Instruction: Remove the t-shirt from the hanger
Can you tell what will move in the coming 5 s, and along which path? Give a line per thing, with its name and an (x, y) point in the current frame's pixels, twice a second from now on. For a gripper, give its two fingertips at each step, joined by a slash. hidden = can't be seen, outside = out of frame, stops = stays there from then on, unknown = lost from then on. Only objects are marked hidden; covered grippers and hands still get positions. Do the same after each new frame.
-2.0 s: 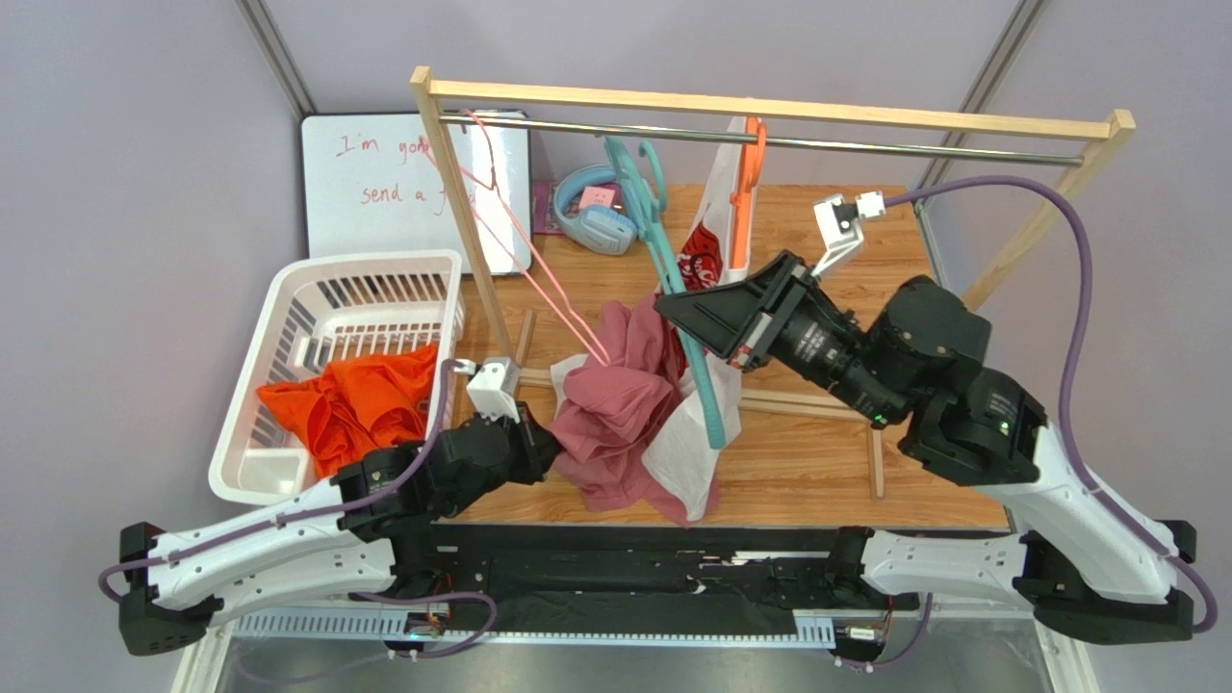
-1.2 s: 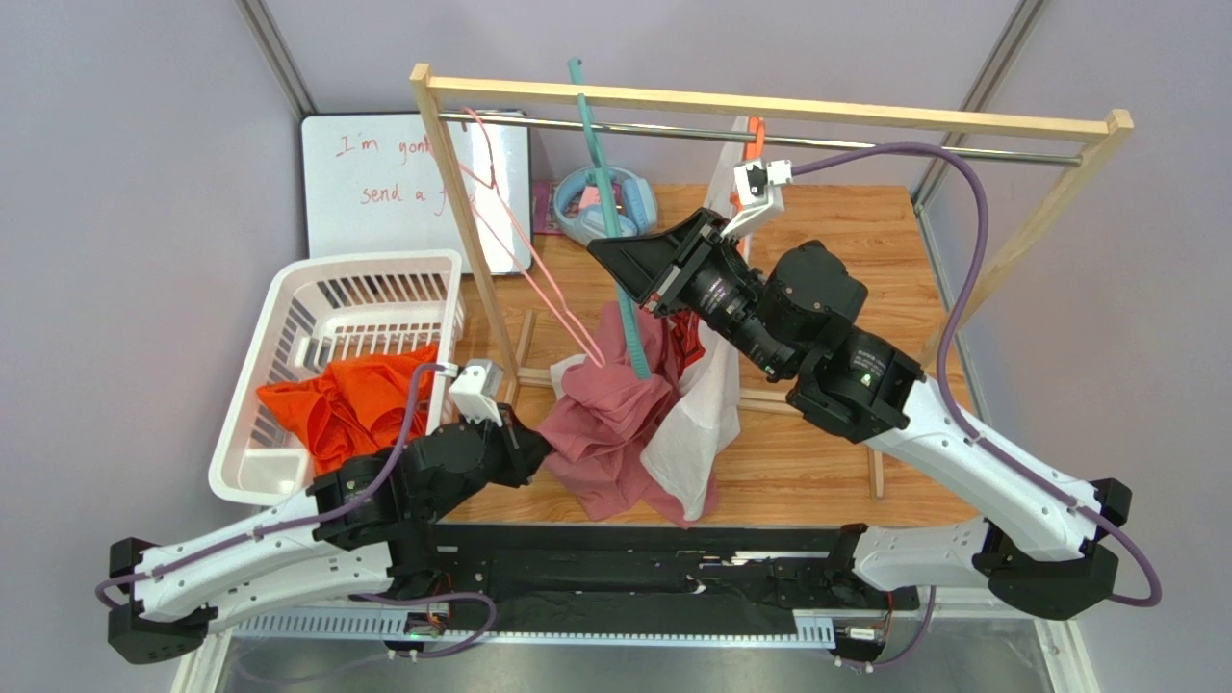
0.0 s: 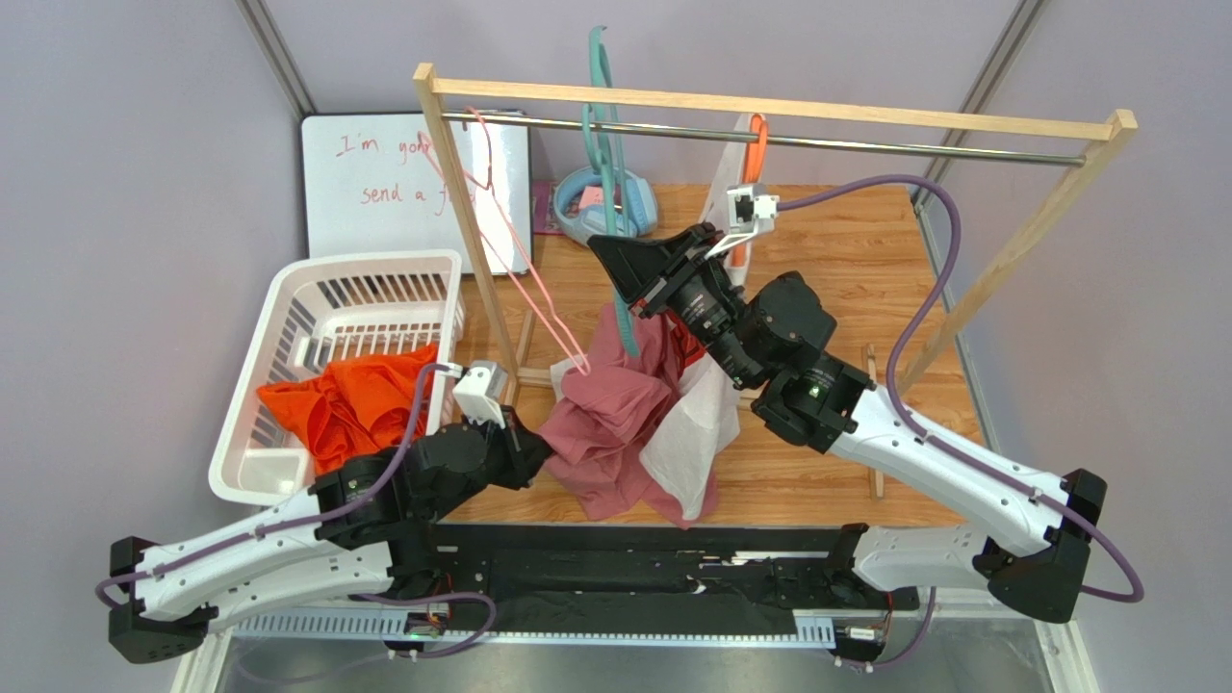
dusty pink t-shirt: (614, 416) (614, 416) (595, 412) (611, 424) (614, 431) (612, 429) (586, 424) (541, 430) (528, 438) (552, 450) (551, 458)
white t-shirt with red print: (693, 358) (699, 352) (717, 352) (729, 326) (724, 316) (720, 319) (715, 323) (709, 327) (705, 334) stops
teal plastic hanger: (610, 183) (625, 187) (620, 235) (630, 235) (630, 238) (619, 235) (628, 238) (621, 252) (591, 220) (587, 242) (585, 221)
thin pink hanger: (508, 246) (522, 245) (513, 246) (516, 248) (514, 222) (512, 252) (491, 234) (445, 245) (481, 240) (485, 233) (497, 250)
robot's left gripper: (554, 444)/(554, 444) (555, 442)/(555, 442) (498, 410)/(498, 410) (540, 410)/(540, 410) (585, 419)/(639, 426) (607, 423)/(612, 423) (564, 412)/(564, 412) (439, 361)/(439, 361) (397, 352)/(397, 352) (502, 416)/(543, 420) (518, 462)/(569, 458)
robot's right gripper: (600, 235)/(600, 235) (610, 232)/(610, 232) (609, 266)/(656, 265) (671, 286)/(715, 272) (702, 308)/(742, 289) (726, 321)/(763, 301) (733, 323)/(769, 303) (740, 321)/(776, 301) stops

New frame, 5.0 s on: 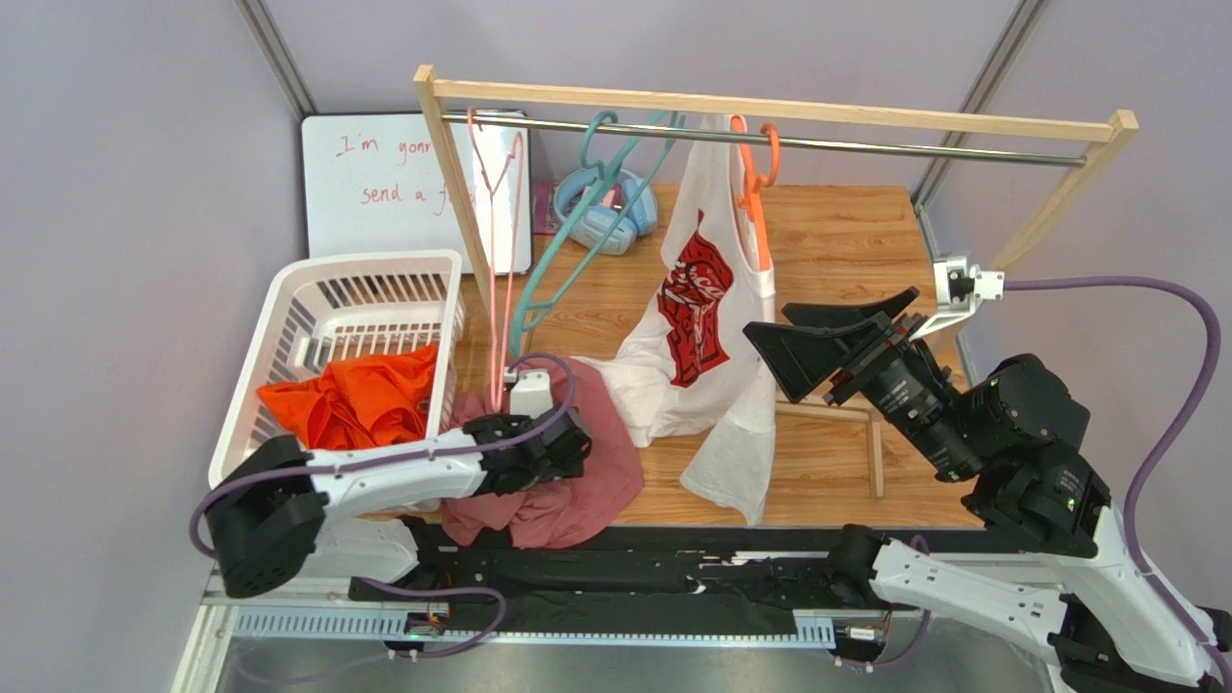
dusty pink t-shirt: (551, 458) (549, 458) (506, 434) (404, 344) (393, 369) (389, 398) (381, 395) stops
white t-shirt with red print: (699, 341) (687, 352) (683, 355) (674, 360) (674, 360) (673, 360) (672, 360) (673, 357) (675, 332) (669, 316) (679, 323)
teal plastic hanger: (585, 221) (581, 242) (613, 246) (601, 238) (612, 231) (616, 231) (614, 241) (600, 247) (595, 246) (585, 257) (596, 264)
orange plastic hanger: (757, 225) (751, 233) (749, 233) (745, 233) (749, 233) (747, 233) (747, 233) (744, 231) (728, 207) (718, 193) (738, 207)
robot's left gripper: (518, 462)/(569, 458) (531, 469)/(531, 469) (482, 407)/(482, 407) (365, 285)/(365, 285) (328, 332)/(363, 312) (412, 335)/(437, 327) (507, 397)/(522, 398) (543, 437)/(554, 443) (572, 448)/(581, 460) (592, 459)/(602, 474) (614, 480)/(629, 507)
robot's right gripper: (747, 323)/(784, 305) (757, 325)/(793, 307) (761, 325)/(796, 307) (766, 317)/(806, 303) (717, 273)/(774, 268) (729, 232)/(771, 233) (723, 231)/(749, 234) (730, 234)/(735, 236) (724, 234)/(724, 234) (711, 249)/(711, 249) (735, 261)/(735, 261)

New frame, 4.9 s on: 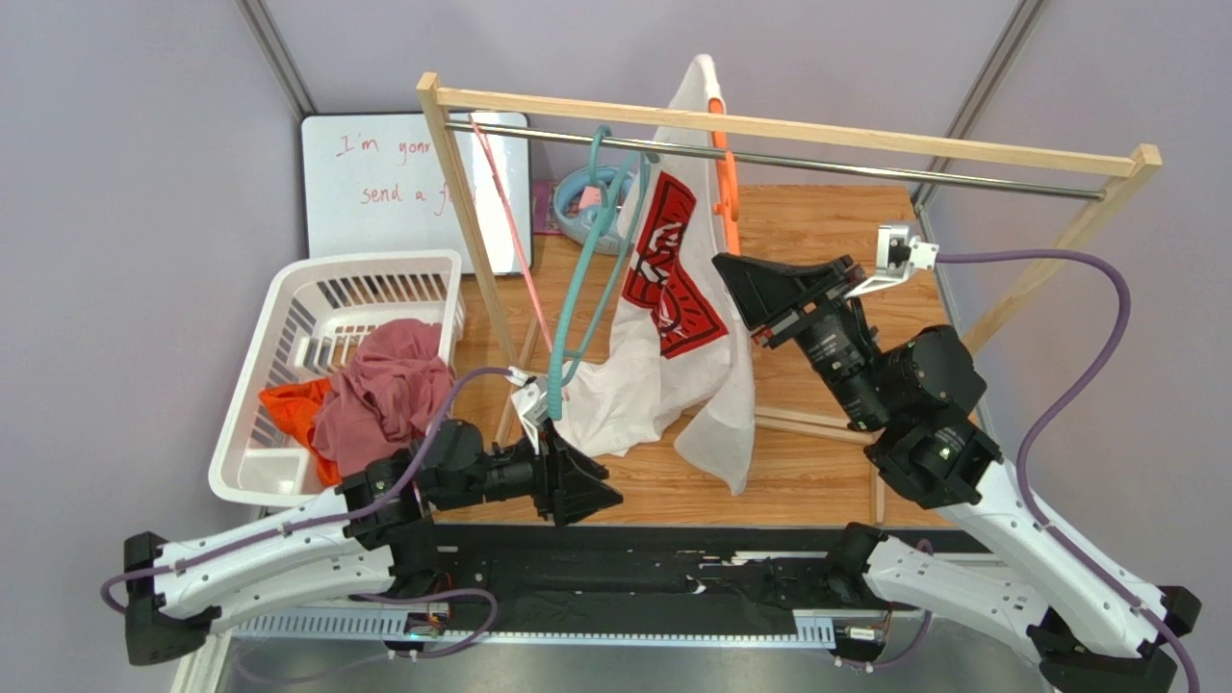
white t-shirt with red print: (674, 316) (712, 373) (699, 380) (694, 386) (697, 391) (691, 398) (681, 404) (681, 395) (678, 398) (685, 417) (680, 420)
teal plastic hanger: (595, 264) (604, 268) (600, 251) (596, 249) (582, 246) (575, 232) (579, 228) (574, 223) (581, 225) (574, 229) (572, 231)
orange plastic hanger: (728, 194) (808, 288) (800, 309) (792, 327) (787, 335) (794, 330) (779, 376) (800, 436) (824, 466) (811, 363) (837, 244)
thin pink hanger: (510, 260) (520, 254) (518, 251) (516, 254) (506, 256) (492, 253) stops
robot's left gripper: (609, 475)/(623, 496) (681, 467)/(713, 523) (748, 455)/(782, 518) (761, 483)/(761, 483) (731, 495)/(731, 495) (652, 507)/(652, 507) (643, 475)/(643, 475) (690, 389)/(690, 389) (672, 371)/(672, 371) (656, 430)/(656, 430) (643, 473)/(643, 473)
robot's right gripper: (725, 254)/(725, 254) (793, 303)/(793, 303) (780, 313)/(780, 313) (786, 315)/(787, 317) (779, 315)/(779, 315) (800, 306)/(800, 306) (775, 339)/(775, 339) (791, 405)/(791, 405) (828, 455)/(828, 455) (811, 402)/(811, 402) (805, 301)/(805, 301)

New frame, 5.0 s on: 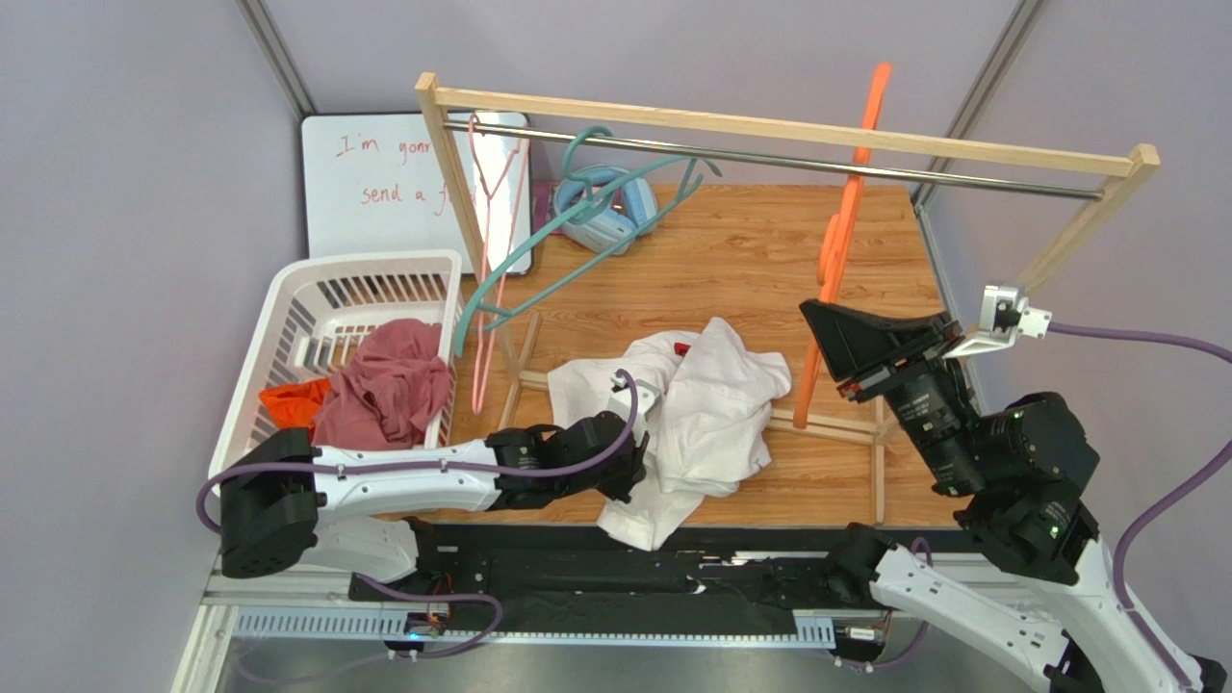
white t-shirt with red print: (680, 420) (680, 420) (680, 420) (678, 423) (676, 423) (631, 423) (584, 434) (554, 444) (534, 440) (476, 410) (455, 361)
orange plastic hanger: (837, 244) (824, 208) (833, 201) (826, 239) (819, 248) (839, 255) (836, 263) (832, 274) (829, 281) (809, 288) (812, 278)
robot's left gripper: (643, 473)/(643, 473) (656, 486)/(656, 486) (656, 486)/(656, 486) (670, 451)/(701, 474) (671, 450)/(700, 472) (615, 466)/(615, 466) (542, 470)/(542, 470) (497, 461)/(497, 461) (482, 460)/(482, 460) (397, 399)/(397, 399) (376, 319)/(376, 319)
robot's right gripper: (805, 301)/(805, 301) (782, 254)/(782, 254) (795, 235)/(795, 235) (794, 260)/(841, 276) (840, 300)/(890, 312) (850, 308)/(902, 322) (845, 323)/(896, 329) (893, 350)/(929, 345) (919, 359)/(949, 352) (950, 368)/(975, 360) (984, 378)/(1004, 367)

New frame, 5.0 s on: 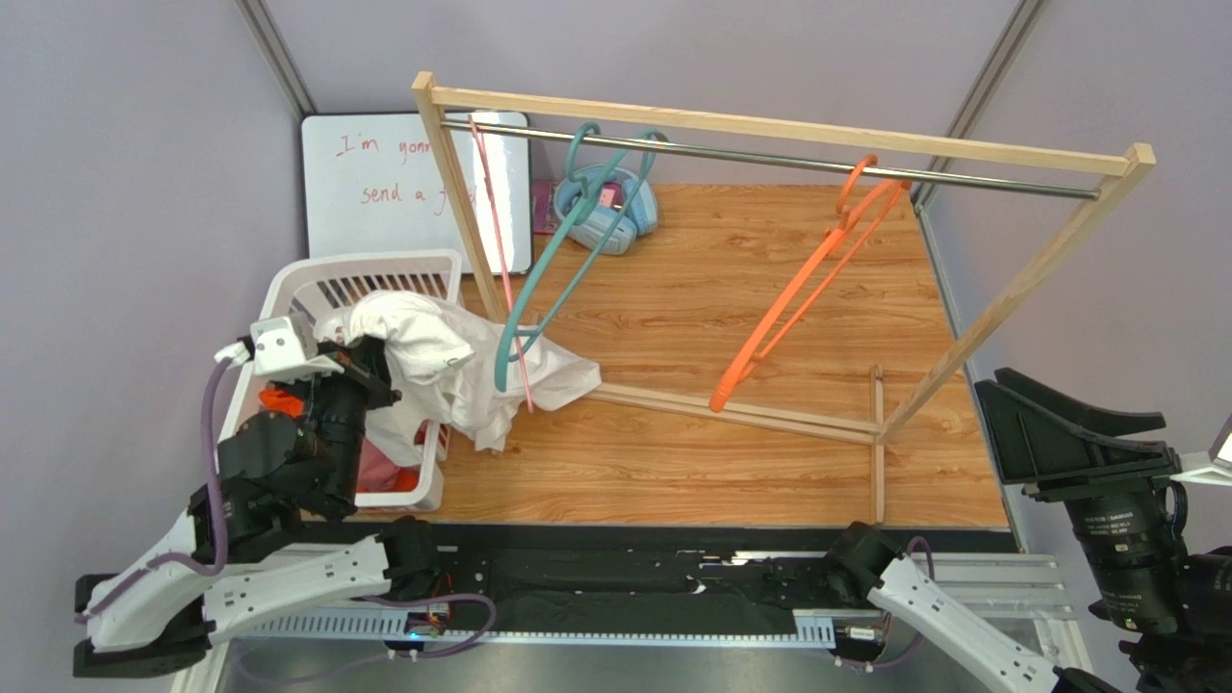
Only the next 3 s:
white t-shirt with red print: (458, 364) (414, 319) (301, 263) (319, 344) (343, 383) stops
robot's left gripper: (378, 326)/(378, 326) (349, 266)/(349, 266) (195, 188)/(195, 188) (324, 311)/(324, 311) (338, 361)/(381, 319) (461, 387)/(506, 369) (563, 465)/(593, 471)
robot's right gripper: (983, 378)/(1004, 367) (966, 398)/(994, 385) (901, 413)/(943, 409) (821, 431)/(861, 433) (806, 434)/(840, 437) (763, 432)/(798, 439) (722, 444)/(757, 450)

